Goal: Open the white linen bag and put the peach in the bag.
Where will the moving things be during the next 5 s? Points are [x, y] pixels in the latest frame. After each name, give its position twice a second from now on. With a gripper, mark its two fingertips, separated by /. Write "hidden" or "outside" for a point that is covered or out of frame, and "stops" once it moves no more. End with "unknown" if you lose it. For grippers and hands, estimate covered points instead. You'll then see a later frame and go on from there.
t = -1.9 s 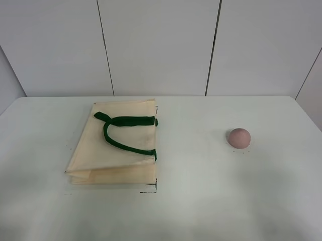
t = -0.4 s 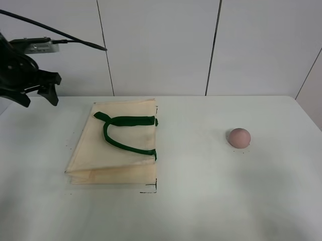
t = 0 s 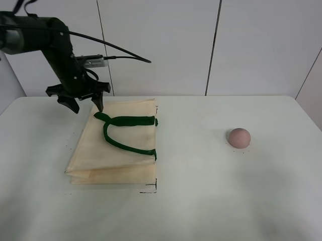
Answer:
white linen bag with green handles: [117, 143] [117, 143] [117, 143] [116, 142] [116, 136] [120, 126] [122, 124] stops
pink peach: [240, 138] [240, 138] [240, 138] [240, 138] [240, 138] [240, 138] [240, 138] [240, 138] [240, 138] [238, 135] [199, 91]
left gripper: [77, 113]/[101, 111] [95, 132]/[118, 132] [102, 142]/[120, 141] [103, 113]/[111, 112] [101, 68]/[104, 67] [95, 40]/[99, 39] [94, 31]/[98, 30] stops
right gripper: outside outside outside outside outside outside [259, 124]/[295, 120] [242, 129]/[273, 126] [230, 138]/[256, 135] [234, 137]/[247, 132] [194, 95]/[208, 89]

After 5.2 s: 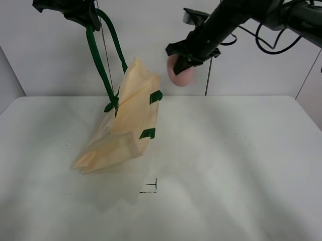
white linen bag with green handles: [122, 124] [122, 124] [122, 124] [124, 125] [125, 125] [125, 125] [125, 125] [125, 125] [126, 129] [127, 133] [128, 137]
pink peach: [181, 70] [143, 91] [132, 108] [122, 125] [118, 128] [118, 128] [118, 128] [118, 128] hidden hidden hidden
left gripper: [95, 31]/[99, 30] [95, 31]/[99, 30] [95, 31]/[99, 30] [95, 31]/[99, 30] [95, 31]/[99, 30] [95, 31]/[99, 30] [95, 31]/[99, 30] [95, 31]/[99, 30] [102, 52]/[106, 52] [110, 75]/[114, 74] [114, 94]/[120, 94]
right gripper: [176, 74]/[190, 68] [137, 94]/[154, 88] [122, 111]/[143, 107] [150, 111]/[176, 104] [192, 107]/[219, 101] [233, 102]/[261, 99] [252, 102]/[286, 99] [305, 179]/[321, 177] outside outside outside

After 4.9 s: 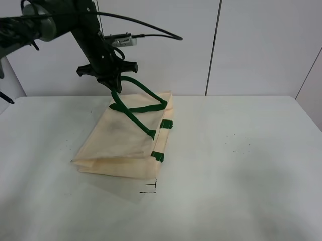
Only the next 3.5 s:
left gripper: [116, 93]/[120, 93] [103, 99]/[118, 100] [75, 103]/[95, 103] outside outside outside outside outside

